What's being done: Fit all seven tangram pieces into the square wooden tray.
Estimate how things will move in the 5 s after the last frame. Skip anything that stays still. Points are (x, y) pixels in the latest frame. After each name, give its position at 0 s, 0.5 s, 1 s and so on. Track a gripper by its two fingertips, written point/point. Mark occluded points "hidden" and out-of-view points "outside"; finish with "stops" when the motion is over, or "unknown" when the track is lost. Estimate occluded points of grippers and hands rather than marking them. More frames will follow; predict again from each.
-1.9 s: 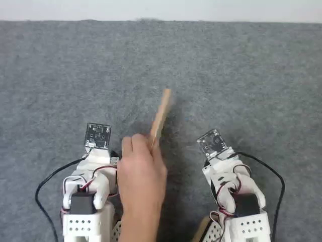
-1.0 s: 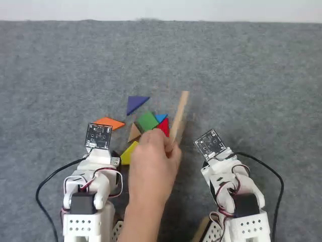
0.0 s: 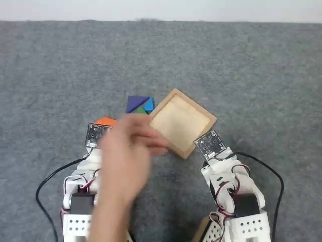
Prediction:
square wooden tray: (179, 124) (179, 124) (179, 124) (179, 124) (179, 124) (179, 124) (179, 124) (179, 124) (179, 124) (190, 132) (193, 134)
large red triangle: hidden hidden (137, 144) (137, 144) (137, 144) (137, 144) (137, 144) (137, 144) (137, 144) (140, 155) (142, 157)
left gripper: (104, 157)/(113, 154) (104, 157)/(113, 154) (108, 157)/(116, 155) (116, 157)/(124, 158) (112, 157)/(120, 159) (88, 156)/(97, 157) (105, 134)/(114, 135) (129, 112)/(137, 114) (135, 115)/(142, 117) (152, 135)/(158, 138) (132, 132)/(140, 136)
right gripper: (205, 164)/(211, 160) (205, 164)/(211, 160) (204, 165)/(211, 160) (203, 165)/(210, 161) (210, 165)/(216, 161) (228, 164)/(235, 162) (234, 160)/(241, 158) (236, 155)/(243, 153) stops

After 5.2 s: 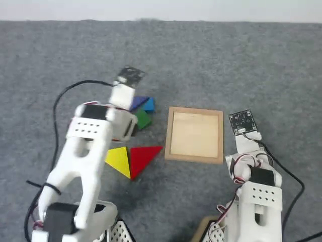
large red triangle: (142, 158) (142, 158) (142, 158) (142, 158) (142, 158) (142, 159) (141, 160) (141, 159) (141, 158) (141, 156) (142, 151)
large yellow triangle: (117, 159) (117, 159) (117, 159) (117, 159) (117, 159) (117, 159) (116, 160) (115, 162) (114, 163) stops
left gripper: (124, 131)/(132, 135) (123, 129)/(131, 132) (111, 129)/(118, 131) (126, 150)/(135, 154) (130, 153)/(145, 163) (129, 149)/(146, 162) (128, 153)/(143, 164) (128, 153)/(143, 165) (127, 152)/(144, 166) (126, 151)/(145, 168) (130, 143)/(148, 163)

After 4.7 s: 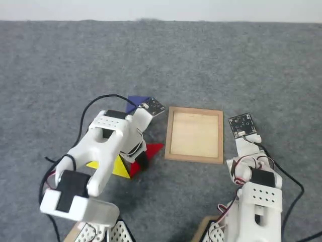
square wooden tray: (195, 135) (196, 134) (196, 134) (198, 135) (199, 135) (200, 135) stops
large red triangle: (141, 156) (142, 147) (142, 144) (144, 149) (146, 153) (148, 160) (150, 169) (152, 177) (154, 181) (147, 166) (145, 158)
left gripper: (126, 150)/(145, 168) (132, 138)/(150, 159) (135, 131)/(150, 150) (137, 136)/(149, 153) (139, 141)/(149, 156) (141, 148)/(150, 165) (145, 157)/(152, 177) (148, 166)/(155, 190) (148, 171)/(154, 198) (141, 154)/(150, 177) (138, 146)/(150, 168)

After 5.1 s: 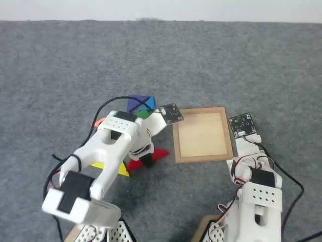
large red triangle: (144, 156) (144, 154) (131, 124) (118, 93) (113, 81) (113, 82) (113, 82) (114, 91) (116, 107) (117, 123) (118, 127)
dark blue triangle: (135, 102) (135, 102) (135, 102) (135, 102) (134, 102) (134, 102) (134, 102) (133, 110) (131, 125) (130, 139) (129, 142)
green square: (143, 119) hidden hidden (143, 119) (143, 119) (143, 119) (143, 119) (144, 121) (147, 124) (150, 127) (150, 128)
small tan triangle: hidden hidden hidden hidden (129, 124) (129, 124) (129, 124) (132, 127) (137, 134) (142, 140) (143, 141)
orange parallelogram: (108, 124) (108, 124) (108, 124) (108, 124) hidden (108, 124) (108, 124) (108, 126) (107, 129) (106, 133) (104, 134)
left gripper: (138, 145)/(150, 167) (138, 143)/(150, 164) (153, 133)/(164, 148) (168, 124)/(179, 132) (149, 105)/(163, 110) (117, 87)/(140, 80) (104, 79)/(126, 62) (105, 87)/(123, 74) (109, 101)/(127, 98) (113, 114)/(131, 123) (112, 115)/(129, 129)

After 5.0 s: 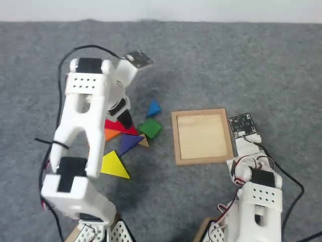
large red triangle: (118, 127) (120, 126) (119, 130) (122, 133) (124, 135) (122, 136) (121, 135) (120, 132) (109, 118) (105, 113) (105, 113)
dark blue triangle: (129, 142) (129, 142) (131, 146) (134, 152) (136, 156) (135, 156) (136, 156) (136, 152) stops
small tan triangle: (143, 141) (143, 141) (145, 145) (147, 147) (149, 149) (153, 151) stops
orange parallelogram: (104, 134) (103, 134) (102, 138) (102, 139) (102, 140) (97, 143) (95, 143) stops
left gripper: (112, 115)/(129, 129) (112, 117)/(137, 121) (107, 120)/(126, 120) (111, 126)/(130, 127) (113, 129)/(138, 127) (114, 139)/(140, 140) (112, 138)/(136, 139) (109, 133)/(136, 134) (96, 118)/(124, 110) (91, 115)/(119, 104) (91, 119)/(118, 108)
right gripper: (238, 158)/(246, 157) (238, 158)/(246, 157) (238, 158)/(246, 157) (238, 160)/(246, 158) (236, 161)/(243, 160) (232, 162)/(239, 160) stops

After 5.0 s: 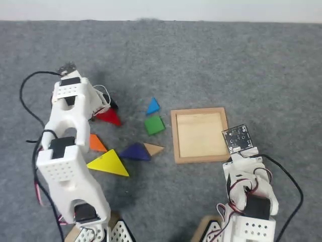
large red triangle: (105, 113) (105, 113) (105, 113) (101, 117) (96, 116) (92, 115) (88, 114) (91, 116) (93, 118) (97, 121) (97, 122)
left gripper: (92, 119)/(118, 109) (86, 108)/(115, 95) (89, 110)/(118, 98) (89, 120)/(116, 112) (87, 119)/(110, 114) (85, 117)/(104, 116) (84, 115)/(100, 116) (95, 113)/(109, 116) (106, 111)/(119, 115) (102, 105)/(114, 109) (85, 127)/(112, 124)

